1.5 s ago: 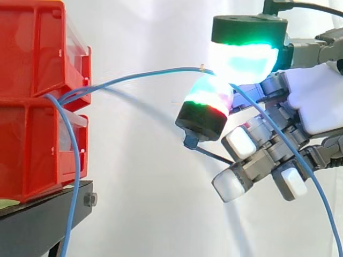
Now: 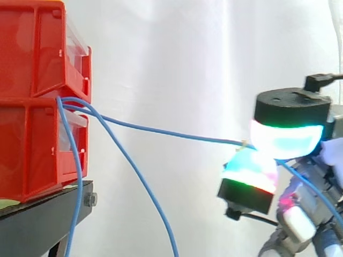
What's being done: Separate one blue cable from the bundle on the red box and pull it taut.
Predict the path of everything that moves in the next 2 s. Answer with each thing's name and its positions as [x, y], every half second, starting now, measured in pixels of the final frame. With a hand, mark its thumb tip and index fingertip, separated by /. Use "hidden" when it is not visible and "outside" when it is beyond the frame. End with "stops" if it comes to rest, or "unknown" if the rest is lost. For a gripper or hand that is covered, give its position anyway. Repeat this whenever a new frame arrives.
blue cable with yellow tag: [210, 140] [209, 132] [208, 124] [208, 121] [208, 121]
blue cable: [137, 169] [138, 164] [138, 158] stops
blue cable: [79, 175] [92, 171] [106, 167] [111, 165] [112, 165]
robot hand with glowing fingertips: [268, 153]/[255, 153] [287, 143]/[273, 144] [305, 133]/[291, 134] [313, 128]/[298, 130] [313, 128]/[298, 130]

